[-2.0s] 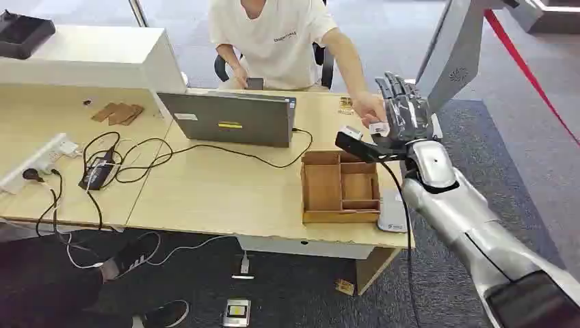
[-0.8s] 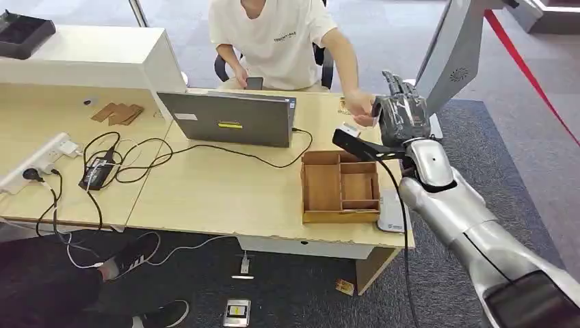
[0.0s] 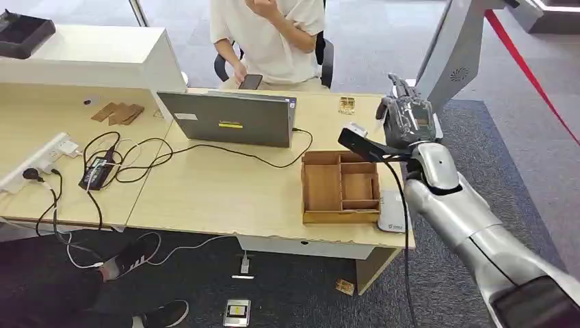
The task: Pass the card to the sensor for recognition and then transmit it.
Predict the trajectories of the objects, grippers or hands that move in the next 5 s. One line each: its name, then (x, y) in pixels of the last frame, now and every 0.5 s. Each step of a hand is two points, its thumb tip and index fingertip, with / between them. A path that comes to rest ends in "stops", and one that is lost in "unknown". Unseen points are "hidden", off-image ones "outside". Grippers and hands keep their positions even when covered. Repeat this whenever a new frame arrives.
small white card: hidden (401, 134) (415, 172) (416, 190) (416, 201) (409, 208) (404, 203) (406, 196) (422, 165) (423, 127) (406, 120)
robot hand: (380, 120)/(380, 109) (395, 135)/(397, 123) (413, 167)/(418, 155) (413, 187)/(419, 175) (413, 197)/(418, 185) (407, 206)/(412, 195) (401, 206)/(405, 195) (403, 198)/(408, 186) (419, 163)/(424, 151) (421, 122)/(426, 108) (392, 109)/(395, 94)
human hand on the right: (257, 1)/(247, 2) outside outside (261, 1)/(254, 0) (263, 1)/(256, 0) (263, 2)/(254, 1) (263, 2)/(254, 2) (264, 2)/(254, 2) (270, 9)/(260, 10) (313, 53)/(312, 54) (359, 101)/(370, 109)

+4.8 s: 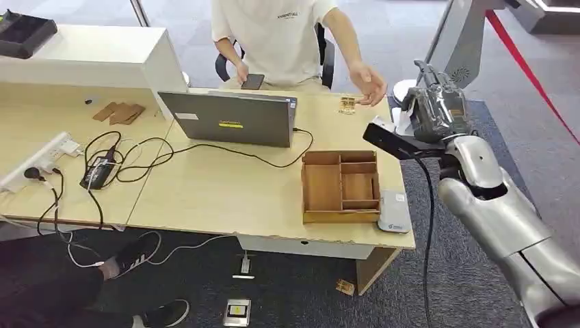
small white card: (406, 120) hidden hidden (314, 97) (316, 102) stops
robot hand: (404, 111)/(409, 95) (374, 108)/(375, 91) (355, 109)/(353, 92) (358, 120)/(350, 72) (363, 124)/(353, 67) (369, 172)/(370, 122) (371, 196)/(376, 149) (373, 201)/(378, 154) (373, 201)/(379, 155) (373, 201)/(379, 155) (372, 209)/(376, 159)
human hand on the right: (361, 101)/(374, 103) (357, 101)/(365, 117) (354, 102)/(359, 126) (321, 95)/(327, 104) (309, 94)/(318, 100) (304, 91)/(313, 98) stops

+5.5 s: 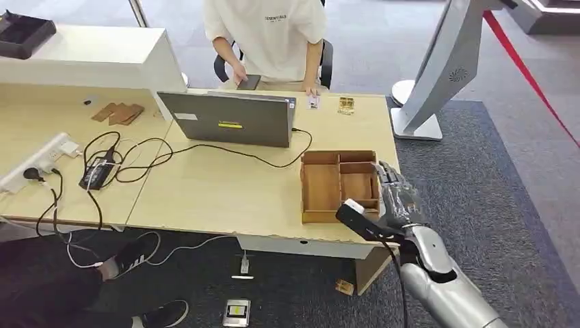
robot hand: (372, 217)/(373, 164) (376, 210)/(379, 157) (374, 216)/(375, 163) (380, 219)/(383, 171) (374, 222)/(378, 173) (364, 223)/(364, 172) (359, 224)/(358, 174) (358, 224)/(356, 175) (358, 224)/(354, 174) (361, 223)/(360, 175) (362, 224)/(364, 179)

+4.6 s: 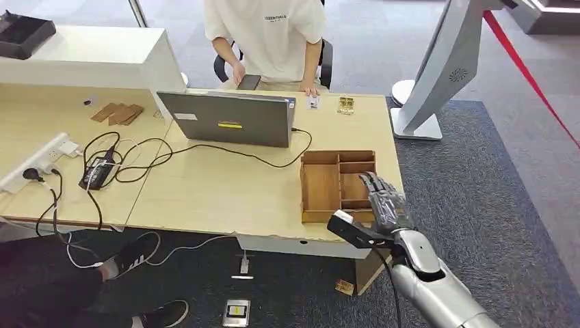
brown card: hidden hidden hidden hidden hidden hidden (360, 203) (367, 160) (375, 117) (357, 97) (333, 83)
robot hand: (362, 223)/(361, 176) (362, 225)/(364, 180) (361, 224)/(362, 179) (360, 221)/(360, 186) (361, 214)/(359, 197) (363, 211)/(361, 197) (364, 208)/(362, 197) (370, 167)/(370, 154) (377, 126)/(377, 112) (359, 106)/(358, 91) (335, 92)/(332, 75)
human hand on the right: (306, 92)/(314, 96) (306, 92)/(314, 96) (306, 92)/(314, 96) (306, 92)/(314, 96) (306, 92)/(314, 96) (306, 92)/(314, 96) (306, 92)/(314, 96) (317, 101)/(327, 106) (327, 111)/(340, 117) (328, 99)/(340, 107) (327, 83)/(336, 93)

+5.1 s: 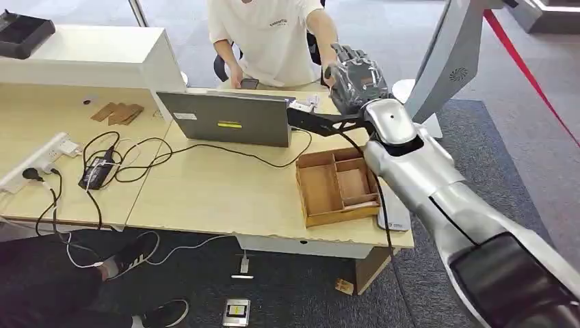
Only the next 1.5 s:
brown card: (328, 80) (329, 96) (320, 101) hidden
robot hand: (331, 89)/(327, 72) (331, 110)/(314, 53) (367, 66)/(353, 36) (507, 130)/(529, 61)
human hand on the right: (326, 80)/(335, 91) (330, 91)/(339, 99) (323, 97)/(314, 104) (332, 147)/(325, 154)

